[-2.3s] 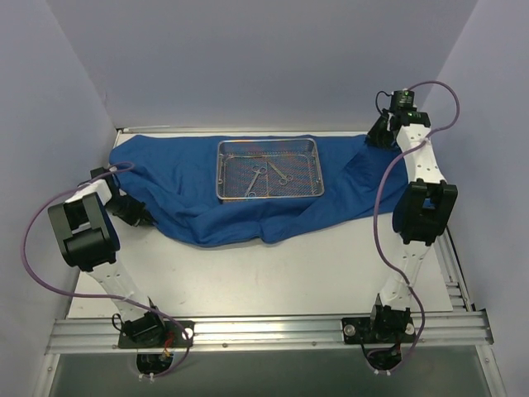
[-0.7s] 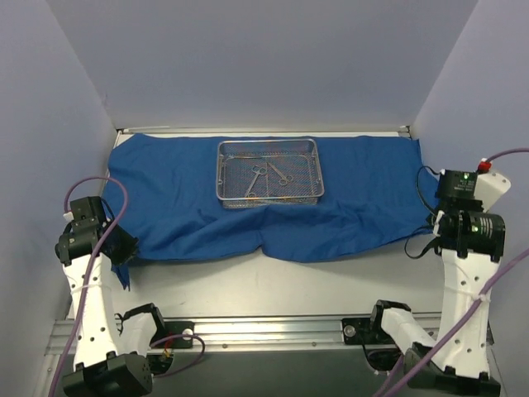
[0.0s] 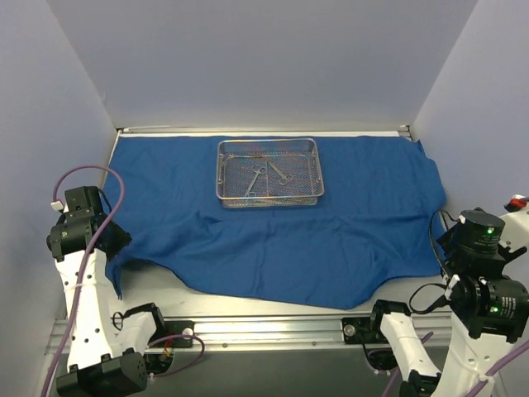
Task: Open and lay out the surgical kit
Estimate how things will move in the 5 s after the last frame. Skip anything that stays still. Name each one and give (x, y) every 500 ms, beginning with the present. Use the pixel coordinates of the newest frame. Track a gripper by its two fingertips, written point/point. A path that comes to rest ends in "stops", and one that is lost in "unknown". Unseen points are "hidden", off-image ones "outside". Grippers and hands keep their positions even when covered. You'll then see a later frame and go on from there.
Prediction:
blue surgical drape: (276, 215) (274, 223) stops
robot's left gripper: (118, 251)/(125, 244) (126, 219)/(129, 217) (165, 175)/(165, 175) (166, 179)/(166, 179) (167, 177)/(167, 177) (158, 167)/(158, 167) (147, 142)/(147, 142) (128, 183)/(130, 181) (127, 176)/(133, 170) (125, 178)/(133, 171) (125, 180)/(132, 174)
robot's right gripper: (459, 234)/(477, 250) (424, 178)/(431, 182) (369, 168)/(371, 169) (367, 175)/(369, 176) (360, 159)/(361, 161) (361, 152)/(363, 154) (356, 147)/(361, 152) (307, 144)/(315, 147) (208, 220)/(210, 219) (191, 263)/(193, 262) (186, 296)/(187, 294)

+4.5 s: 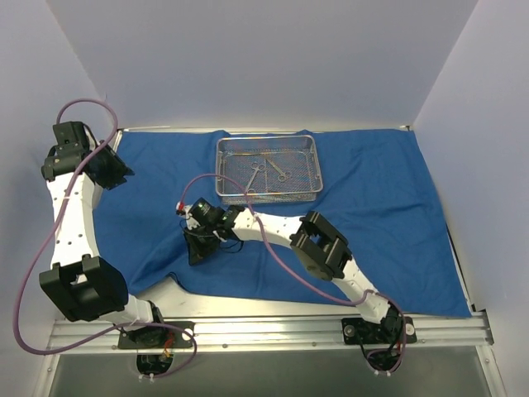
blue surgical drape: (275, 222) (273, 226) (270, 228) (269, 228) (269, 228) (269, 228) (268, 226) (263, 221) (263, 221) stops
wire mesh instrument tray: (269, 169) (269, 169) (269, 169) (269, 169) (269, 169) (269, 169) (267, 167) (261, 161) stops
steel surgical scissors: (254, 175) (254, 175) (254, 175) (254, 175) (254, 175) (254, 175) (252, 173) (247, 168) stops
steel ring-handled clamp: (279, 170) (279, 170) (279, 170) (279, 170) (279, 170) (279, 170) (277, 168) (271, 162) stops
robot's left gripper: (125, 178)/(133, 171) (125, 180)/(132, 174) (137, 177)/(142, 173) (161, 162)/(161, 162) (185, 183)/(185, 183) (188, 207)/(188, 207) (178, 204)/(178, 204) (166, 189)/(166, 189) (174, 193)/(174, 193) (173, 194)/(173, 194) (170, 192)/(170, 192)
robot's right gripper: (191, 263)/(193, 262) (186, 296)/(187, 295) (205, 231)/(207, 230) (291, 175)/(293, 175) (346, 180)/(348, 181) (344, 198)/(346, 198) (332, 195)/(334, 196) (322, 183)/(324, 184) (345, 190)/(347, 191) (348, 199)/(350, 200) (346, 202)/(348, 203)

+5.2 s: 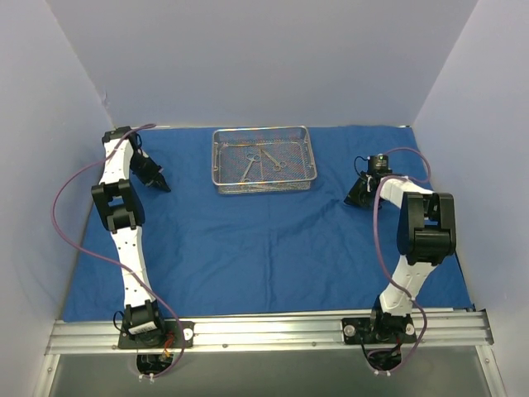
robot's left gripper: (169, 190)/(169, 190) (170, 189)/(170, 189) (168, 190)/(168, 190) (155, 187)/(159, 183) (192, 218)/(192, 218) (169, 229)/(169, 229) (165, 246)/(165, 246) (159, 230)/(159, 230) (170, 232)/(170, 232) (161, 218)/(161, 218) (160, 215)/(160, 215)
robot's right gripper: (346, 204)/(347, 206) (346, 208)/(347, 209) (346, 207)/(349, 208) (342, 199)/(348, 200) (284, 229)/(286, 230) (326, 236)/(328, 236) (288, 265)/(290, 266) (352, 219)/(354, 220) (395, 242)/(398, 243) (388, 197)/(390, 199) (377, 187)/(378, 188)

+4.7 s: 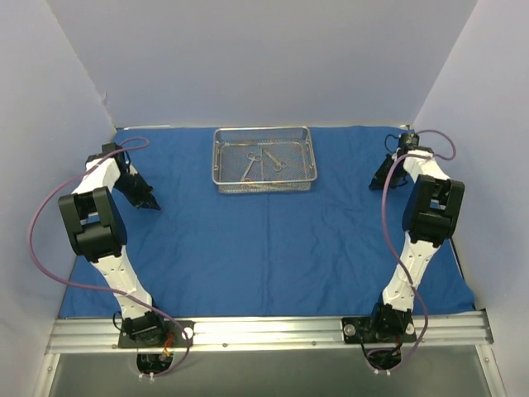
robot's left gripper: (159, 209)/(159, 209) (155, 216)/(155, 216) (134, 230)/(134, 230) (132, 247)/(132, 247) (141, 182)/(155, 173) (190, 169)/(203, 163) (208, 156)/(220, 153) (214, 158)/(226, 155) (205, 157)/(218, 155) (203, 153)/(216, 151) (209, 161)/(218, 159)
robot's right gripper: (371, 187)/(373, 189) (391, 192)/(393, 193) (345, 191)/(347, 192) (361, 215)/(363, 216) (312, 161)/(332, 169) (304, 154)/(327, 158) (304, 157)/(323, 159) (305, 156)/(319, 158) (305, 158)/(317, 160) (306, 157)/(313, 158) (306, 158)/(311, 158)

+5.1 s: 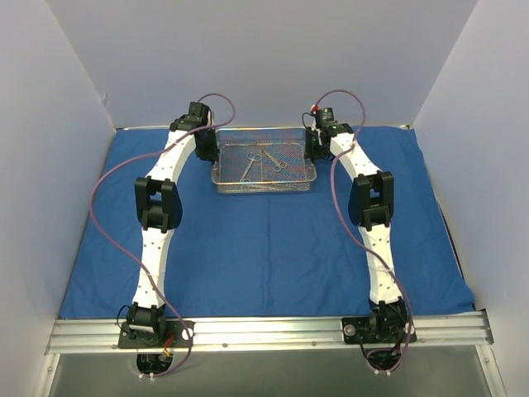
wire mesh instrument tray: (264, 160) (257, 162) (219, 173) (185, 204) (175, 226) (168, 230) stops
steel surgical scissors: (250, 166) (243, 168) (207, 182) (189, 217) (186, 241) stops
steel ring-handled clamp: (274, 160) (265, 160) (221, 166) (189, 194) (188, 216) (185, 219) (191, 217) stops
robot's left gripper: (215, 160)/(217, 160) (212, 166)/(213, 166) (162, 185)/(164, 184) (134, 242)/(136, 240) (139, 271)/(141, 269) (135, 278)/(147, 258) (131, 265)/(147, 240) (139, 226)/(159, 206) (174, 235)/(189, 228) (183, 251)/(194, 246) (185, 254)/(194, 250)
robot's right gripper: (306, 158)/(311, 158) (302, 152)/(306, 152) (251, 146)/(256, 144) (206, 167)/(211, 165) (195, 181)/(200, 178) (185, 186)/(192, 181) (161, 186)/(183, 174) (211, 147)/(238, 144) (285, 170)/(316, 169) (293, 172)/(323, 173) (293, 175)/(323, 176)

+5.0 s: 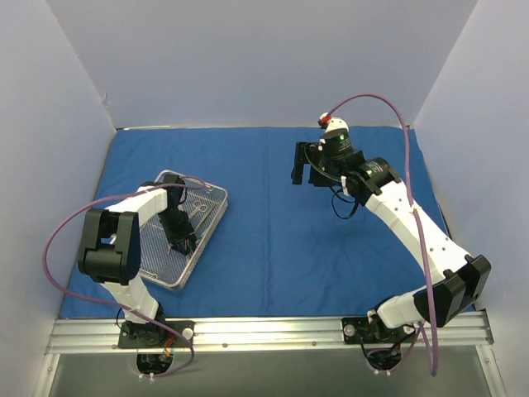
steel surgical scissors: (187, 245) (187, 245) (184, 236) (184, 215) (210, 205) (221, 199) (226, 197) (230, 195) (237, 192) (251, 199) (269, 226)
robot's left gripper: (185, 254)/(194, 250) (188, 253)/(190, 252) (184, 236)/(186, 236) (182, 212)/(184, 212) (211, 206)/(213, 205) (221, 200)/(222, 200) (224, 199)/(226, 198) (224, 197)/(230, 195) (206, 195)/(230, 187) (201, 192)/(216, 186) (237, 201)/(243, 200)
robot's right gripper: (293, 175)/(323, 176) (294, 176)/(324, 177) (289, 178)/(319, 178) (265, 168)/(290, 167) (226, 174)/(242, 174) (218, 177)/(231, 177) (217, 182)/(227, 181) (220, 179)/(222, 179) (230, 177)/(233, 177) (242, 190)/(244, 189) (264, 221)/(265, 220)

